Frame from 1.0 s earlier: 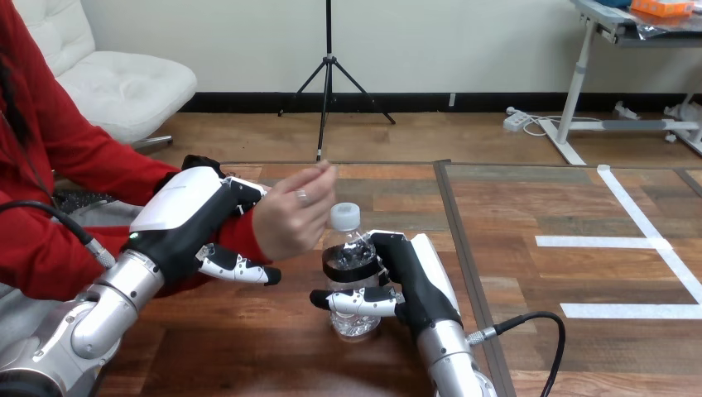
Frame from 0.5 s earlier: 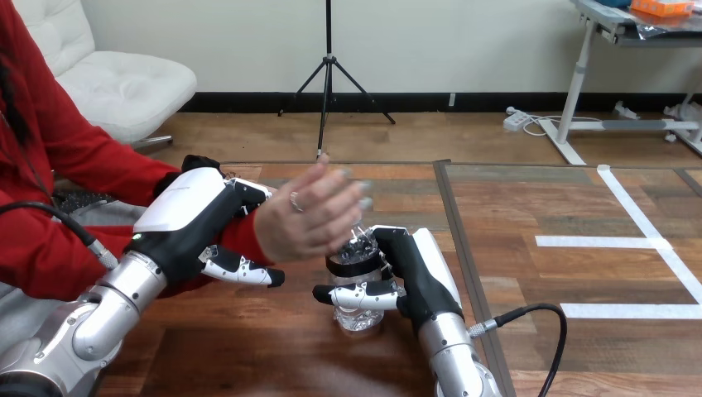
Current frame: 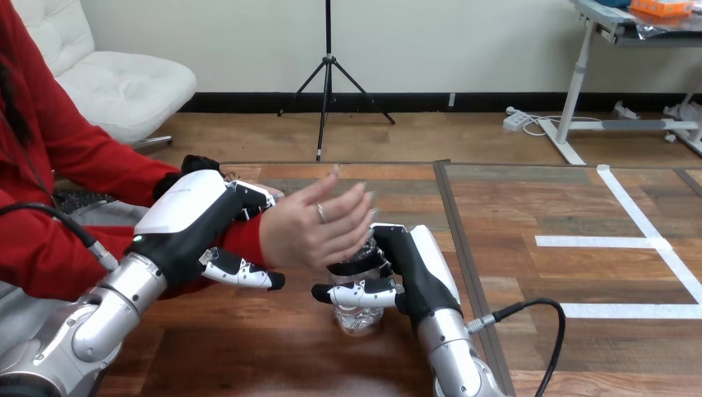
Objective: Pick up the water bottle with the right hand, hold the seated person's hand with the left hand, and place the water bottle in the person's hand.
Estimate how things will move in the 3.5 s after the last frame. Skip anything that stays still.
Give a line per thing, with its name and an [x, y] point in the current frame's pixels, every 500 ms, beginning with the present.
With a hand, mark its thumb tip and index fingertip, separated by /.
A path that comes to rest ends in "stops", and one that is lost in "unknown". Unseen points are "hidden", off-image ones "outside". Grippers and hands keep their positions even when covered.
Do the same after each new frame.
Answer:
clear water bottle with black band: [352, 267] [350, 265] [349, 265] [342, 263] [332, 253] [327, 244] stops
right robot hand: [315, 292]/[342, 234] [313, 293]/[340, 233] [309, 294]/[338, 232] [300, 292]/[331, 228] [288, 284]/[322, 217] [282, 276]/[318, 208] stops
person's right hand with ring: [335, 172]/[363, 188] [338, 179]/[362, 193] [344, 183]/[362, 195] [343, 180]/[358, 194] [339, 170]/[351, 185] [342, 167]/[347, 176] stops

